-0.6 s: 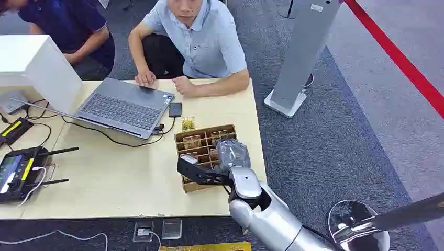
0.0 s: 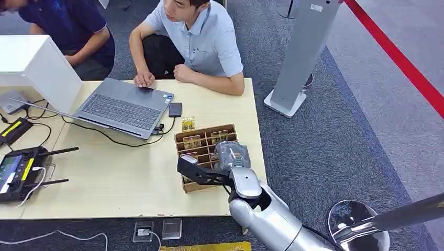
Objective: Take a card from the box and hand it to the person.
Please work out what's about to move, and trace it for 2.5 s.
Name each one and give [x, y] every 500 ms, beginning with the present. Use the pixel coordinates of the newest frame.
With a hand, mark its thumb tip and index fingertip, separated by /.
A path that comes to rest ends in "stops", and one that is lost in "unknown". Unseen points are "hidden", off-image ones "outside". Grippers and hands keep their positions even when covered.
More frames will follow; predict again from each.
small yellow card: [219, 157] [221, 158] [205, 144] [190, 130] [177, 109] [174, 99]
robot hand: [216, 160]/[216, 148] [217, 162]/[216, 150] [200, 152]/[199, 140] [182, 142]/[181, 131] [174, 117]/[172, 106] [173, 104]/[172, 94]
human hand on the right: [176, 67]/[175, 72] [175, 65]/[173, 71] [187, 87]/[184, 82] [199, 108]/[195, 93] [202, 116]/[192, 100] [199, 115]/[188, 104]

